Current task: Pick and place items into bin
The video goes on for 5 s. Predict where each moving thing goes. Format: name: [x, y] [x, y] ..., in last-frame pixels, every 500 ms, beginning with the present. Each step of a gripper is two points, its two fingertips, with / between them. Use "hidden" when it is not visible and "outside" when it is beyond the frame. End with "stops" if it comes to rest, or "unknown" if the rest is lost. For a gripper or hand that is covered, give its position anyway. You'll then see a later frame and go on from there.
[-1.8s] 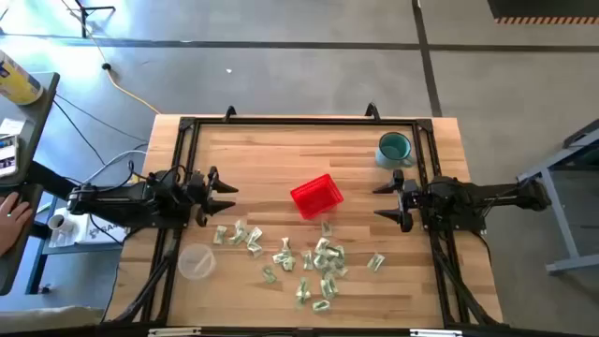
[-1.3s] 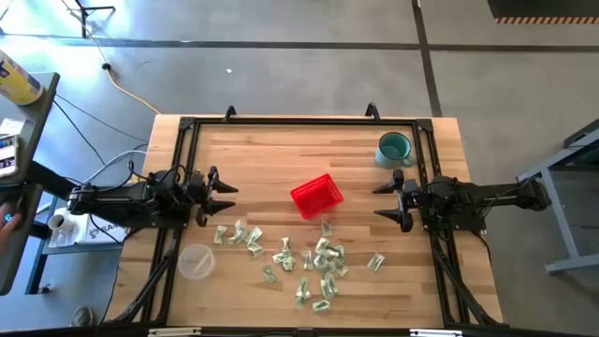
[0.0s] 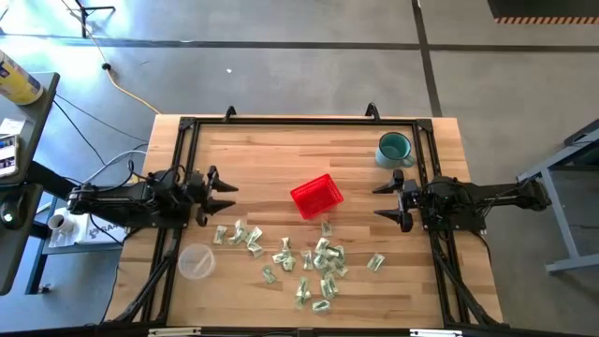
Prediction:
robot's left gripper: [237, 188]/[235, 201] [230, 165]/[228, 170] [228, 160]/[225, 160] [232, 168]/[228, 167] [233, 173]/[229, 176] [229, 174]/[226, 175] [232, 175]/[232, 175] [247, 189]/[248, 192] [250, 192]/[252, 195] stops
robot's right gripper: [374, 211]/[372, 193] [374, 211]/[372, 193] [379, 178]/[383, 162] [400, 162]/[397, 150] [399, 155]/[394, 148] [367, 154]/[371, 150] [357, 214]/[370, 207] [382, 262]/[383, 243] [378, 269]/[372, 250] [375, 257]/[375, 253] [374, 261]/[375, 251]

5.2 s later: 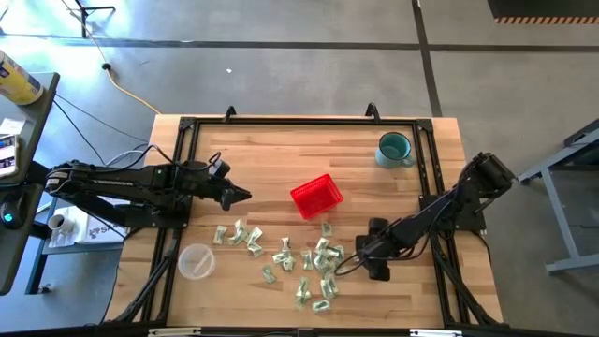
green wrapped candy: hidden hidden hidden hidden [318, 192] [311, 205] stops
robot's left gripper: [250, 194]/[252, 196] [250, 194]/[252, 196] [250, 194]/[252, 196] [250, 194]/[252, 196] [250, 194]/[252, 196] [251, 199]/[253, 202] [252, 207]/[254, 210] stops
robot's right gripper: [368, 261]/[368, 246] [362, 263]/[358, 245] [363, 254]/[362, 250] [336, 213]/[336, 213] [319, 198]/[320, 197] [320, 209]/[327, 195] [330, 225]/[340, 213] [328, 230]/[337, 219] [323, 230]/[333, 219] [327, 234]/[335, 225] [325, 225]/[326, 225]

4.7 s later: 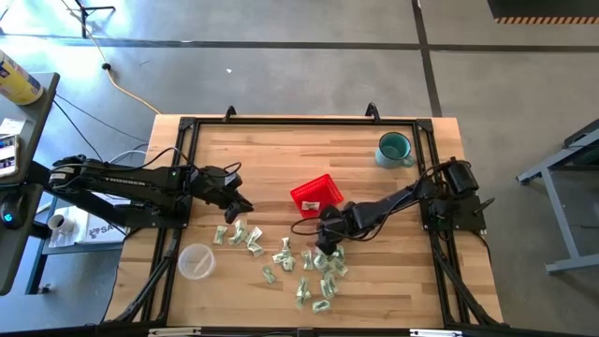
green wrapped candy: [241, 228] [241, 228] [241, 228] [241, 228] hidden hidden hidden hidden hidden [291, 193] [319, 195]
robot's left gripper: [252, 206]/[253, 211] [252, 206]/[254, 210] [244, 208]/[247, 210] [234, 218]/[239, 220] [234, 221]/[242, 225] [234, 220]/[243, 225] [238, 224]/[244, 227] [241, 225]/[242, 225] [260, 211]/[260, 211] [297, 183]/[297, 183] [309, 185]/[313, 192]
robot's right gripper: [332, 236]/[335, 233] [317, 203]/[317, 203] [308, 201]/[316, 193] [324, 208]/[335, 194] [324, 207]/[334, 193] [326, 206]/[336, 193] [329, 207]/[339, 193] [331, 211]/[341, 197] [335, 212]/[345, 199] [353, 208]/[364, 197] [353, 210]/[364, 198]

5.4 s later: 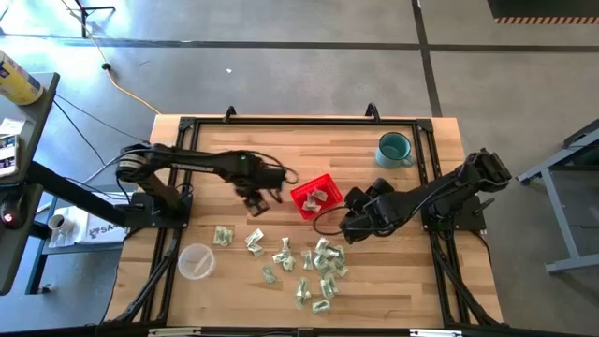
green wrapped candy: [254, 237] [254, 237] hidden hidden [274, 235] [306, 209] [325, 193] stops
robot's left gripper: [244, 189]/[250, 200] [250, 223]/[257, 232] [253, 231]/[261, 240] [253, 231]/[258, 238] [278, 214]/[278, 215] [319, 187]/[321, 191] [256, 193]/[264, 205] [219, 224]/[229, 232] [221, 237]/[231, 244] [228, 239]/[232, 242] [248, 228]/[248, 228]
robot's right gripper: [351, 207]/[361, 194] [344, 212]/[352, 198] [347, 217]/[354, 203] [347, 215]/[354, 202] [351, 210]/[359, 197] [364, 210]/[374, 197] [356, 208]/[365, 195] [343, 202]/[351, 188] stops

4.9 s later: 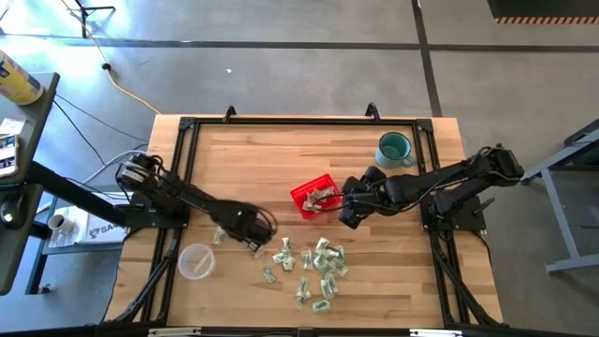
green wrapped candy: [220, 235] [220, 235] [220, 235] [220, 235] [220, 235] [220, 235] [246, 223] [280, 208] [313, 193] stops
robot's left gripper: [242, 232]/[242, 232] [286, 201]/[286, 201] [315, 194]/[317, 198] [248, 197]/[257, 207] [224, 225]/[234, 231] [212, 232]/[223, 237] [219, 236]/[222, 238] [274, 202]/[274, 202] [308, 194]/[311, 198] [268, 200]/[273, 208] [245, 217]/[252, 225]
robot's right gripper: [345, 201]/[353, 187] [356, 201]/[364, 187] [367, 210]/[377, 197] [362, 208]/[371, 195] [353, 205]/[361, 191] [349, 206]/[357, 192] [350, 206]/[358, 193] [355, 207]/[363, 194] [364, 218]/[374, 205] [351, 245]/[351, 229] [340, 260]/[340, 245]

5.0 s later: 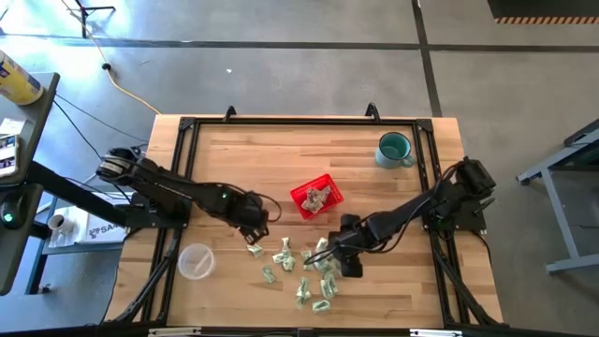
green wrapped candy: [330, 253] hidden hidden hidden hidden [317, 197] stops
green wrapped candy: hidden hidden hidden hidden [342, 255] [342, 255] [342, 255] hidden hidden hidden [315, 198]
robot's right gripper: [340, 260]/[340, 245] [334, 264]/[336, 248] [330, 261]/[332, 249] [332, 246]/[333, 245] [324, 202]/[325, 201] [336, 228]/[341, 214] [351, 257]/[346, 241] [348, 262]/[339, 249] [342, 252]/[339, 246] [328, 221]/[328, 221] [324, 198]/[327, 192]

